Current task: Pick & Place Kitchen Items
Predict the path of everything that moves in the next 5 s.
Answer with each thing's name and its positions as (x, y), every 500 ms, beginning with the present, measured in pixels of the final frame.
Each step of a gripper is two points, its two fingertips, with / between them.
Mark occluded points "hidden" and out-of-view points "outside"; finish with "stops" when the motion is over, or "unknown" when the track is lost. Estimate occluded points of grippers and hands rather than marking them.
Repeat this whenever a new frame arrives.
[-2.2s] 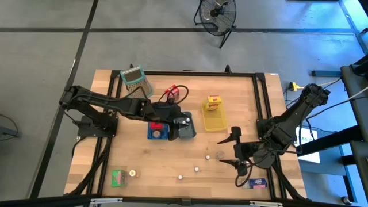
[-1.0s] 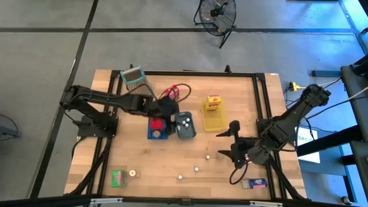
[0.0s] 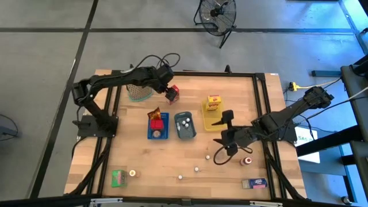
red snack box: (173, 94) (173, 94) (173, 94) (173, 94) (174, 96) (182, 102) (189, 108) (194, 118) stops
robot's left gripper: (166, 89)/(173, 94) (166, 87)/(173, 92) (167, 90)/(173, 96) (168, 92)/(173, 96) (169, 92)/(173, 96) (180, 88)/(182, 94) (186, 104)/(187, 111) (191, 114)/(191, 122) stops
robot's right gripper: (214, 139)/(212, 125) (213, 137)/(211, 122) (213, 137)/(211, 122) (214, 141)/(211, 126) (212, 142)/(209, 128) (207, 131)/(208, 117) (203, 125)/(207, 110) (200, 125)/(203, 109) (195, 126)/(197, 111) (193, 127)/(195, 112) (193, 124)/(195, 114)

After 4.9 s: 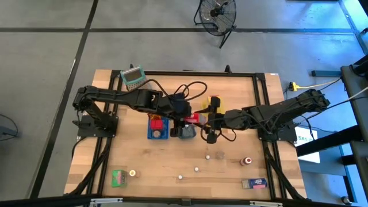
red snack box: (195, 119) (194, 119) (198, 118) (204, 116) (217, 110) (244, 101) (263, 98) (253, 104) (233, 107) (222, 110) (217, 111)
robot's left gripper: (192, 115)/(191, 122) (192, 114)/(191, 123) (193, 112)/(191, 123) (192, 111)/(191, 122) (191, 111)/(190, 122) (191, 106)/(190, 117) (191, 98)/(192, 108) (190, 97)/(191, 107) (189, 101)/(189, 111) (189, 107)/(188, 117) (189, 107)/(188, 118)
robot's right gripper: (193, 124)/(195, 114) (194, 124)/(194, 114) (195, 124)/(196, 115) (202, 122)/(204, 113) (215, 116)/(217, 108) (244, 107)/(246, 98) (277, 92)/(278, 84) (252, 110)/(251, 102) (232, 108)/(234, 100) (222, 111)/(223, 104) (218, 112)/(220, 105)

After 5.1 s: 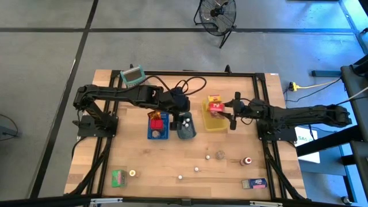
red snack box: (217, 111) (212, 112) (212, 109) (212, 106) (211, 106) (211, 106) (211, 106) (212, 105) (215, 108) (217, 110) (218, 111)
robot's left gripper: (189, 107)/(189, 117) (190, 106)/(190, 117) (190, 106)/(190, 117) (190, 106)/(190, 117) (190, 106)/(190, 117) (190, 106)/(190, 117) (190, 106)/(190, 117) (190, 106)/(190, 117) (190, 106)/(190, 117) (189, 107)/(189, 117) (179, 110)/(180, 120)
robot's right gripper: (217, 112)/(218, 105) (213, 114)/(214, 107) (212, 107)/(215, 100) (212, 109)/(214, 102) (212, 108)/(214, 101) (212, 108)/(214, 101) (212, 108)/(214, 101) (212, 107)/(214, 100) (211, 107)/(214, 100) (211, 108)/(214, 98) (213, 104)/(217, 93)

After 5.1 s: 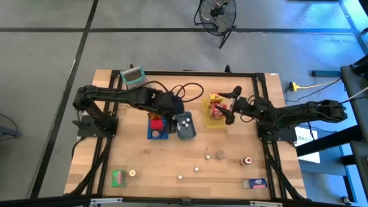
robot's left gripper: (178, 111)/(179, 121) (165, 123)/(165, 133) (159, 137)/(161, 147) (166, 121)/(168, 131) (160, 119)/(160, 130) (168, 122)/(168, 133) (170, 132)/(169, 144) (165, 142)/(164, 155) stops
robot's right gripper: (214, 106)/(218, 94) (222, 122)/(220, 108) (225, 133)/(220, 120) (225, 146)/(217, 133) (216, 148)/(212, 135) (214, 152)/(211, 140) (211, 156)/(208, 144) (212, 160)/(210, 148) (211, 160)/(208, 149) stops

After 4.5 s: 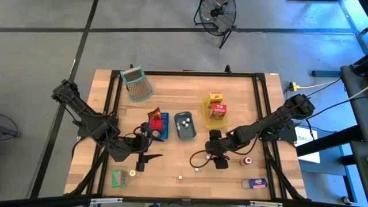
robot's left gripper: (164, 142)/(163, 155) (164, 143)/(163, 155) (164, 143)/(162, 155) (162, 140)/(160, 152) (157, 135)/(155, 147) stops

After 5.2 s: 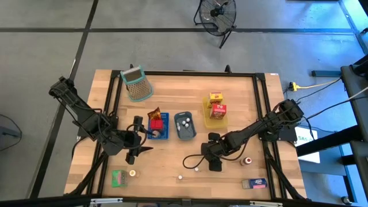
robot's right gripper: (208, 158)/(208, 151) (207, 158)/(207, 153) (208, 157)/(208, 154) (194, 140)/(194, 137) (189, 132)/(189, 129) stops

